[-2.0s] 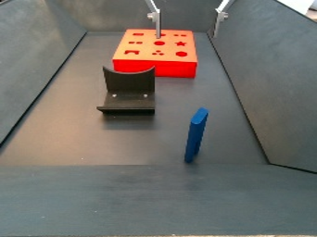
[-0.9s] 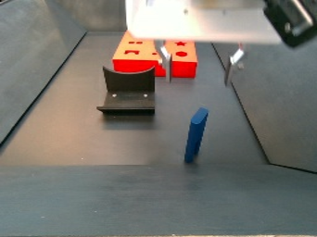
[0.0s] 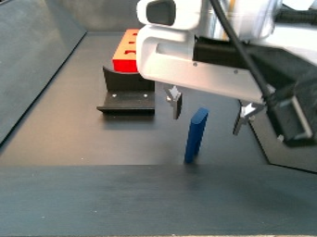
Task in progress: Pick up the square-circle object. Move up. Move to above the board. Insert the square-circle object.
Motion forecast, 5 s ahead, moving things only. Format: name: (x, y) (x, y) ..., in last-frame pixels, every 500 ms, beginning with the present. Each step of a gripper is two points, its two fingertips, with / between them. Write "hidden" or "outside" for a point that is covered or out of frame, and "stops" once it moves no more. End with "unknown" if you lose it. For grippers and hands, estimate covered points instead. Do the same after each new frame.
blue square-circle peg: (196, 134) (196, 134) (199, 135) (200, 135) (199, 134) (201, 121) (201, 99) (203, 66) (207, 25) (206, 3) hidden
gripper: (180, 117)/(231, 130) (182, 121)/(231, 136) (178, 127)/(225, 143) (190, 131)/(212, 139) (191, 131)/(212, 139) (189, 119)/(212, 126) (190, 96)/(214, 104) (190, 62)/(217, 69) (193, 17)/(225, 22) outside outside

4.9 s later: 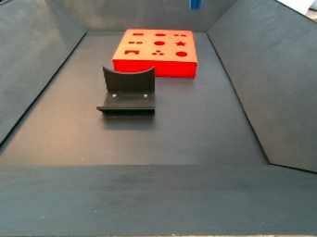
blue square-circle peg: hidden hidden hidden hidden hidden hidden hidden hidden (173, 0) (179, 1) (184, 9)
gripper: outside outside outside outside outside outside outside outside outside outside (184, 3)/(183, 6)

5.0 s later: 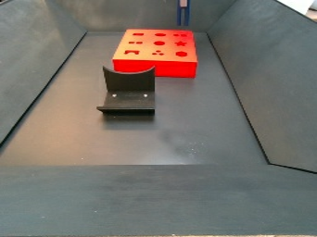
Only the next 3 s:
blue square-circle peg: (184, 9) (183, 12) (182, 14) (182, 17) (183, 20) (183, 27) (182, 33)
gripper: (184, 3)/(183, 6) (182, 7)/(182, 11) (181, 7)/(181, 10) (182, 13)/(182, 16) (182, 15)/(183, 19) (182, 24)/(182, 28) (182, 29)/(181, 33)

